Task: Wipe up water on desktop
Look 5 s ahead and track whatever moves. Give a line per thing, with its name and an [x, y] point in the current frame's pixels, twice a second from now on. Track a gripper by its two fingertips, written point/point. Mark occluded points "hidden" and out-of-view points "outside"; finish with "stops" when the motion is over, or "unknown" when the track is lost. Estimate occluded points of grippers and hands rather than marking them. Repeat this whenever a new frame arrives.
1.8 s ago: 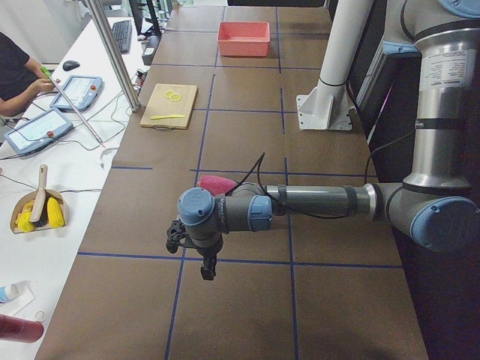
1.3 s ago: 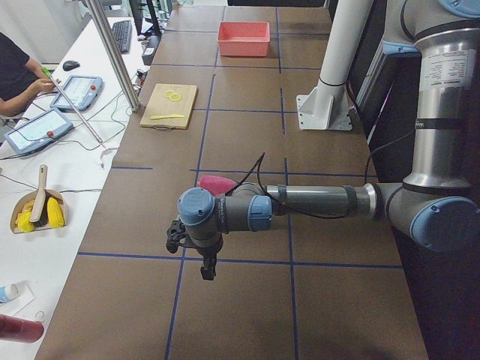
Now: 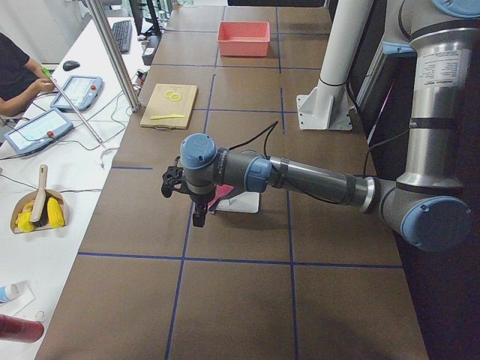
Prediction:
robot's left gripper: [201, 225]/[207, 200] [210, 199]/[214, 177] [217, 195]/[220, 173] [221, 196]/[224, 176] [221, 195]/[224, 179] [222, 194]/[224, 181] [223, 194]/[226, 180] [225, 193]/[227, 182] [226, 191]/[228, 184] stops

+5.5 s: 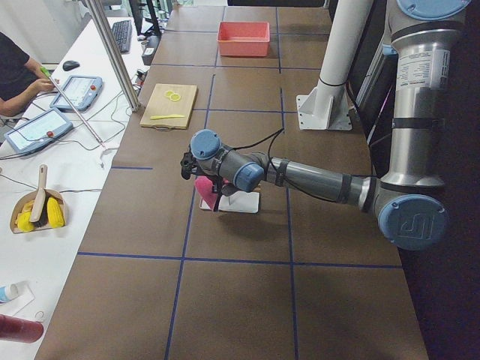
pink and grey cloth: [213, 191] [207, 166] [202, 141] [200, 120] [201, 116] [203, 112] [207, 104] [212, 96] [216, 89] [227, 83] [231, 82]
robot's left gripper: [221, 184]/[221, 184] [215, 166]/[215, 165] [202, 127]/[202, 126] [203, 107]/[203, 106] [205, 98]/[204, 98] [208, 96]/[207, 96] [207, 92]/[207, 91] [206, 83]/[206, 83] [214, 73]/[214, 72] [224, 67]/[224, 66] [231, 65]/[231, 65]
robot's right gripper: outside outside [228, 1]/outside [223, 11]/[220, 9] [219, 29]/[216, 27] [224, 50]/[218, 46] [232, 59]/[225, 55] [237, 66]/[228, 61] [241, 70]/[230, 65] stops

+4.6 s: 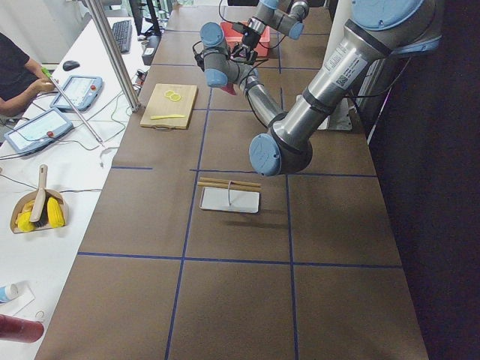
pink and grey cloth: [230, 82] [232, 82] [233, 82] [234, 82] [235, 82] [237, 81] [239, 80] [243, 74] [249, 65] [251, 62] [254, 65]
robot's left gripper: [227, 66]/[227, 66] [231, 66]/[231, 65] [231, 67]/[231, 67] [231, 67]/[231, 67] [231, 67]/[231, 66] [233, 68]/[230, 63] [236, 72]/[226, 56] [224, 73]/[214, 56] [202, 93]/[197, 72] [176, 115]/[177, 93] [165, 150]/[171, 130]
robot's right gripper: [242, 73]/[231, 66] [242, 73]/[232, 67] [243, 73]/[233, 67] [241, 73]/[234, 69] [238, 71]/[237, 71] [238, 70]/[238, 70] [238, 69]/[238, 69] [244, 64]/[244, 64] [251, 56]/[251, 55] [252, 53]/[252, 53] [258, 53]/[257, 53]

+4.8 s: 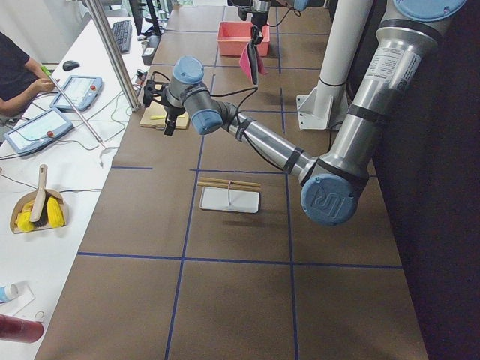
pink and grey cloth: [252, 62] [257, 69] [259, 75] [256, 80] [248, 77] [240, 73] [232, 71] [235, 74] [248, 82] [256, 86] [256, 86]
robot's left gripper: [166, 135]/[170, 114] [165, 170]/[173, 151] [170, 197]/[180, 178] [178, 208]/[188, 189] [183, 212]/[193, 193] [185, 210]/[194, 190] [185, 209]/[194, 190] [185, 212]/[195, 192] [185, 212]/[194, 192] [185, 211]/[194, 191] [187, 216]/[196, 196]
robot's right gripper: [254, 52]/[254, 52] [260, 58]/[260, 58] [261, 64]/[260, 64] [257, 70]/[257, 69] [245, 69]/[245, 69] [232, 67]/[232, 67] [223, 62]/[223, 62] [230, 71]/[230, 71] [244, 79]/[244, 79] [263, 84]/[263, 83] [252, 76]/[252, 76]

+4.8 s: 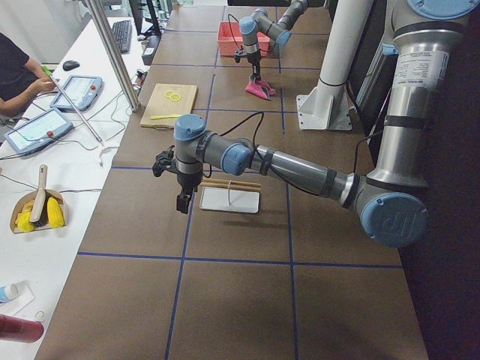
pink and grey cloth: [259, 88] [251, 82] [242, 75] [244, 75] [256, 82] [248, 60] [240, 38] [238, 22] [240, 19] [241, 29] [242, 38]
robot's left gripper: [185, 213]/[195, 193] [189, 224]/[198, 203] [195, 253]/[205, 230] [194, 263]/[204, 238] [193, 264]/[203, 239] [193, 268]/[203, 242] [193, 270]/[203, 244] [194, 271]/[204, 245] [197, 274]/[206, 248] stops
robot's right gripper: [260, 81]/[260, 81] [242, 70]/[242, 70] [232, 65]/[232, 65] [238, 72]/[238, 71] [254, 78]/[254, 78] [254, 64]/[254, 64] [241, 31]/[241, 31] [239, 10]/[239, 9] [242, 3]/[242, 3] [243, 2]/[243, 1] [241, 1]/outside

